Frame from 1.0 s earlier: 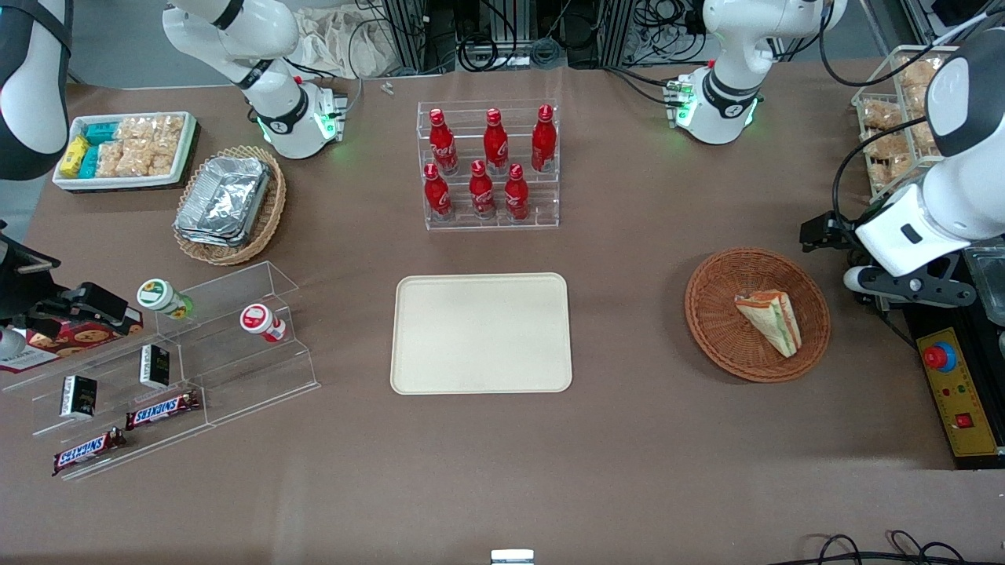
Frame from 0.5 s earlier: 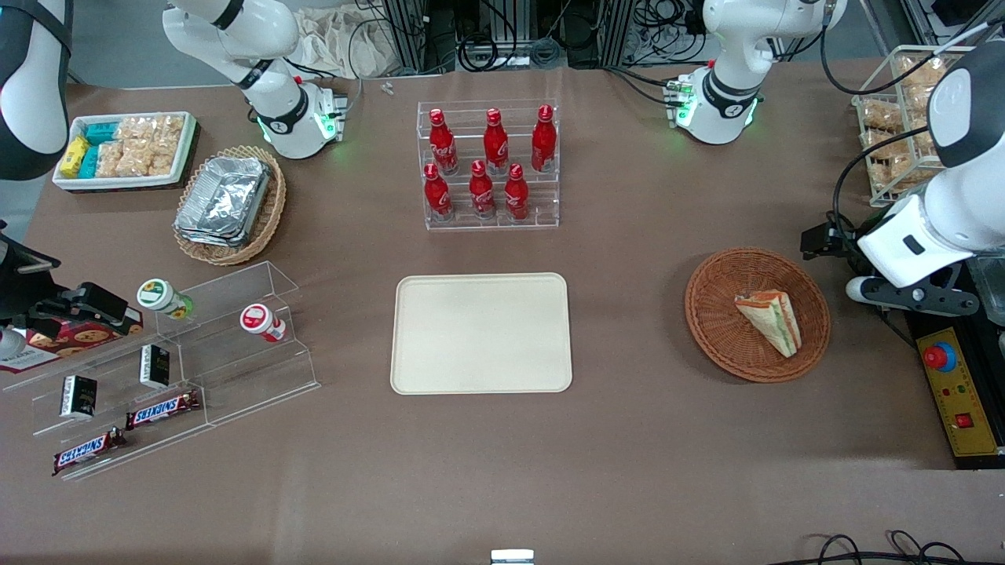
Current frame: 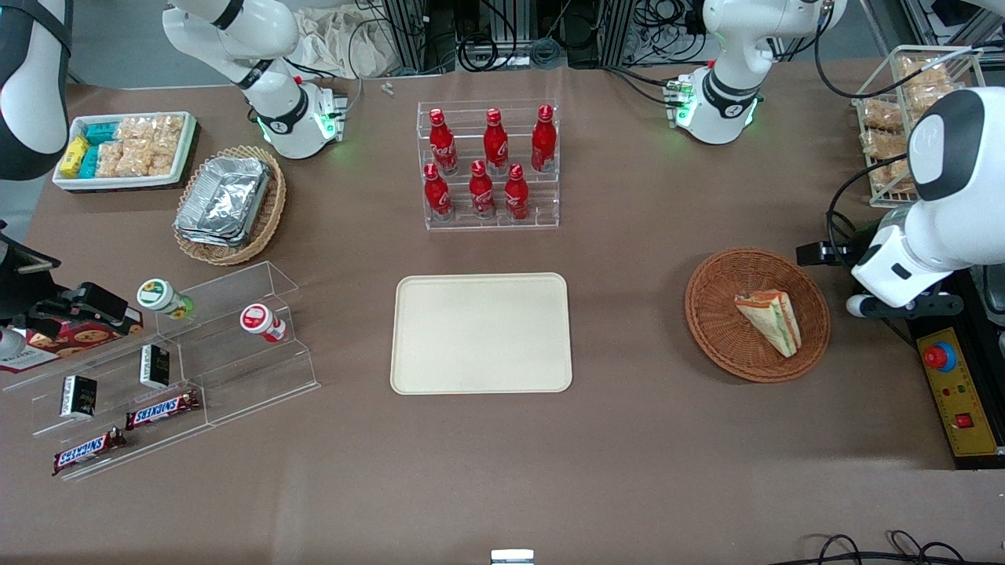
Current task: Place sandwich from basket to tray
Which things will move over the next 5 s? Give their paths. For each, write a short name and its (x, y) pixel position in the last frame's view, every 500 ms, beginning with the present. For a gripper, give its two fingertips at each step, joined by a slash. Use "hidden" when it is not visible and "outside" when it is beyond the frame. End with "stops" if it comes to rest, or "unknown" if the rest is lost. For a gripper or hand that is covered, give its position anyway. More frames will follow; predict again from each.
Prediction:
gripper: (802, 261)/(857, 258) (793, 287)/(833, 265) (784, 301)/(813, 271) (772, 310)/(799, 279) (769, 311)/(795, 280) (766, 314)/(792, 283) (765, 313)/(782, 293) (762, 314)/(768, 306) (779, 286)/(786, 280) (720, 236)/(729, 232) (563, 255)/(571, 254)

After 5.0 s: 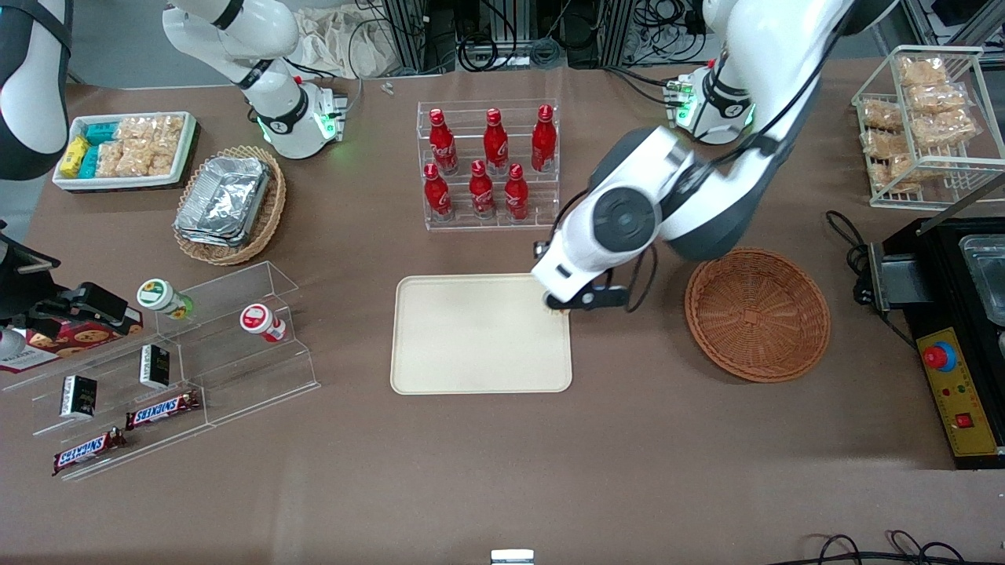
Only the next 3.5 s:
gripper: (559, 259)/(567, 258) (547, 297)/(554, 297) (550, 313)/(557, 312) (543, 317)/(560, 314) (536, 323)/(579, 316) (590, 313)/(639, 301) (682, 280)/(739, 276) (787, 253)/(847, 259)

